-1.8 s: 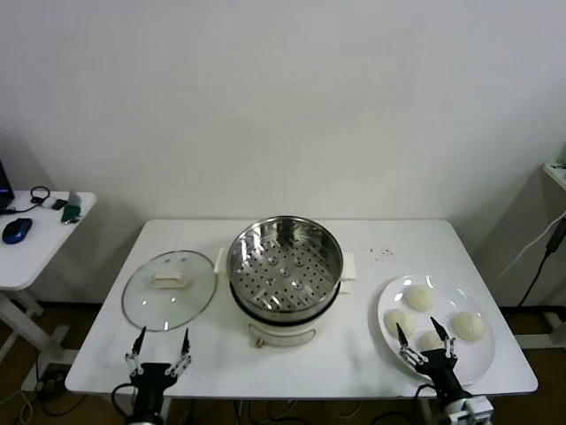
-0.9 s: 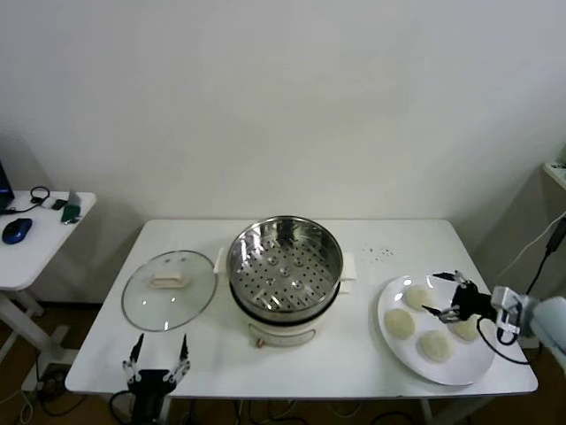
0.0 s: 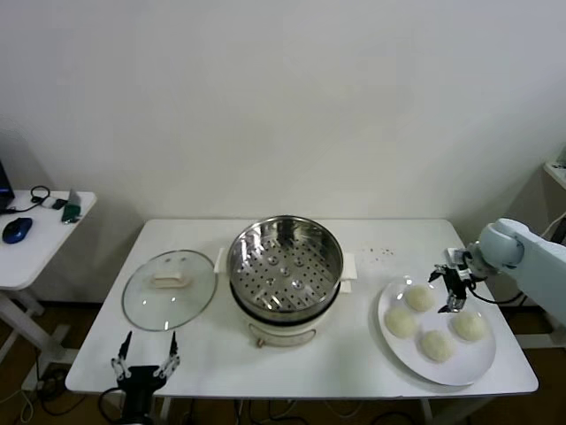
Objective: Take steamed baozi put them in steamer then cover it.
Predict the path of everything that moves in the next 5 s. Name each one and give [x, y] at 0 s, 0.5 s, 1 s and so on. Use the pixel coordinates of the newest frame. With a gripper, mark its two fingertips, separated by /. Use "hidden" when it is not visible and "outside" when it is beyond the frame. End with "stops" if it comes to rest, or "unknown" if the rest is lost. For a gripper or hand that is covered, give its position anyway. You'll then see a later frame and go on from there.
white baozi: [419, 297] [419, 297] [419, 297] [418, 296] [388, 241] [341, 207] [304, 230] [288, 247] [287, 252] stops
robot's left gripper: [133, 334]/[174, 333] [127, 335]/[169, 334] [124, 337]/[166, 335] [122, 339]/[164, 337] [119, 343]/[162, 340] [115, 342]/[159, 340] [113, 336]/[157, 335] [113, 335]/[157, 334] [112, 334]/[156, 333] [115, 328]/[159, 328] [119, 328]/[162, 328]
robot's right gripper: [430, 283]/[439, 314] [421, 284]/[431, 313] [417, 287]/[428, 315] [417, 284]/[427, 308] [387, 228]/[404, 250] [327, 203]/[353, 215] [284, 229]/[312, 231] [277, 252]/[304, 251] [275, 249]/[307, 247] [309, 220]/[340, 236] [382, 245]/[399, 276]

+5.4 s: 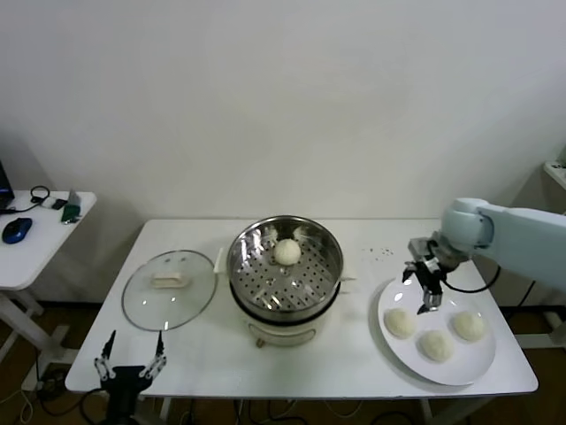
white baozi: [400, 323] [400, 323] [400, 323] [401, 316] [393, 268] [349, 221] [296, 231] [274, 252] [267, 264] [261, 275] [261, 275]
robot's left gripper: [116, 333]/[160, 332] [115, 335]/[158, 334] [117, 334]/[161, 334] [117, 333]/[161, 333] [120, 334]/[164, 333] [128, 337]/[172, 338] [130, 336]/[173, 338] [131, 335]/[174, 337] [130, 334]/[173, 337] [131, 333]/[174, 335] [135, 327]/[178, 330]
robot's right gripper: [406, 283]/[420, 315] [406, 305]/[417, 336] [399, 310]/[408, 341] [399, 311]/[406, 338] [395, 266]/[400, 290] [355, 203]/[359, 227] [294, 219]/[298, 244] [268, 256]/[273, 281] [263, 260]/[269, 289] [278, 249]/[286, 279] [347, 248]/[361, 280]

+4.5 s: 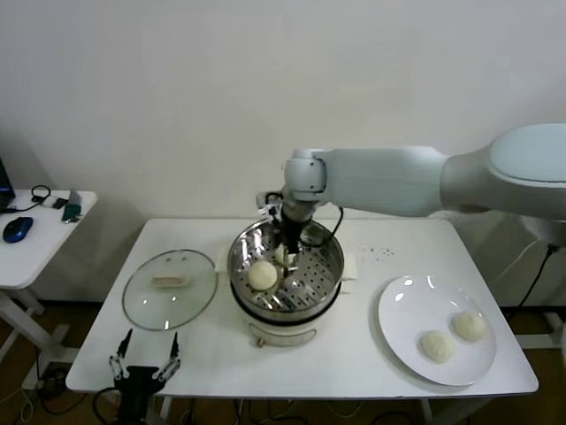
white baozi: [436, 345] [436, 345] [436, 345] [436, 345] [436, 345] [436, 345] [435, 342] [414, 294] [367, 252] [314, 259] [297, 284]
robot's right gripper: [278, 249]/[286, 279] [347, 248]/[361, 280] [410, 289]/[426, 323] [432, 323]/[449, 358] [436, 329]/[452, 363] [432, 331]/[448, 364] [431, 331]/[445, 358] [412, 287]/[431, 311] [362, 239]/[389, 254] [301, 254]/[332, 258] [283, 284]/[314, 284]

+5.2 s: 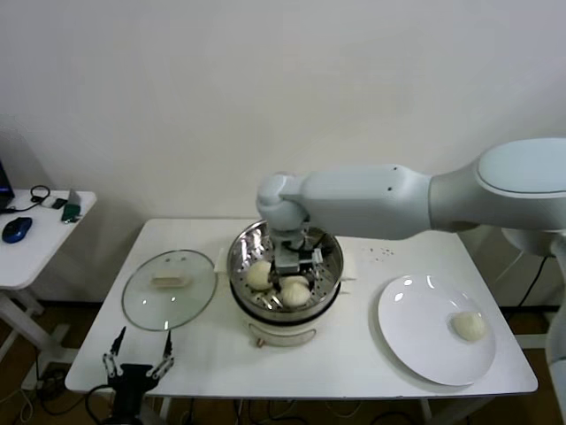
white baozi: [469, 326] [469, 326] [469, 326] [469, 326] [469, 326] [469, 326] [469, 325] [452, 307] [406, 263] [360, 219] [342, 238]
robot's left gripper: [125, 330]/[168, 333] [125, 330]/[168, 333] [127, 327]/[170, 329] [133, 321]/[176, 325] [133, 321]/[176, 324] [135, 322]/[177, 326] [135, 323]/[177, 326] [138, 322]/[180, 326] [143, 316]/[185, 321] stops
robot's right gripper: [283, 293]/[314, 291] [279, 293]/[316, 292] [306, 258]/[341, 268] [389, 241]/[412, 269] [451, 285]/[467, 317] [469, 308]/[483, 341] [465, 312]/[478, 344] [464, 311]/[474, 339] [429, 257]/[434, 283] [364, 210]/[367, 235] [324, 233]/[328, 259]

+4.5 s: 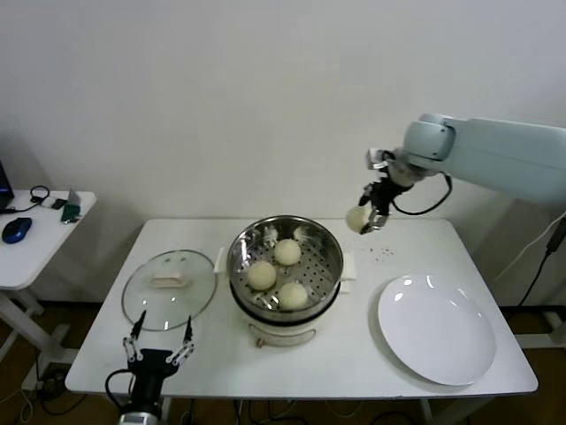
white baozi: [360, 219] [342, 238] [325, 258] [314, 270] stops
robot's left gripper: [145, 313]/[188, 318] [144, 315]/[187, 320] [140, 319]/[183, 324] [139, 319]/[182, 323] [139, 316]/[182, 321] [136, 306]/[180, 312] [137, 296]/[180, 304] [147, 279]/[175, 299] [163, 272]/[173, 293] [168, 268]/[170, 289] [167, 262]/[168, 283]
robot's right gripper: [364, 210]/[367, 235] [324, 233]/[328, 259] [315, 252]/[321, 278] [315, 250]/[320, 279] [321, 230]/[325, 260] [326, 201]/[318, 232] [370, 182]/[346, 204] [432, 209]/[401, 218] [468, 247]/[434, 250] [477, 265]/[441, 268] [478, 272]/[443, 276]

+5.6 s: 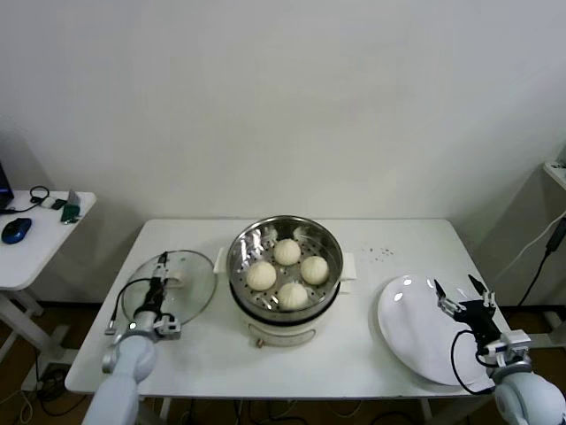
glass lid with white handle: [170, 290] [168, 288] [161, 283] [142, 270] [133, 258] [184, 255] [233, 247] [274, 255] [285, 259] stops
robot's left gripper: [164, 254]/[165, 273] [167, 260]/[168, 267] [165, 258]/[165, 260] [138, 245]/[139, 247] [123, 229]/[125, 231] [170, 219]/[172, 222] [223, 212]/[223, 215] [266, 218]/[267, 221] [281, 224]/[281, 226] [282, 228]/[283, 230] [283, 230]/[283, 233]
robot's right gripper: [473, 277]/[437, 281] [470, 279]/[434, 283] [469, 279]/[434, 283] [466, 276]/[432, 281] [458, 273]/[425, 279] [449, 269]/[416, 276] [449, 271]/[416, 277] [457, 273]/[424, 278] stops

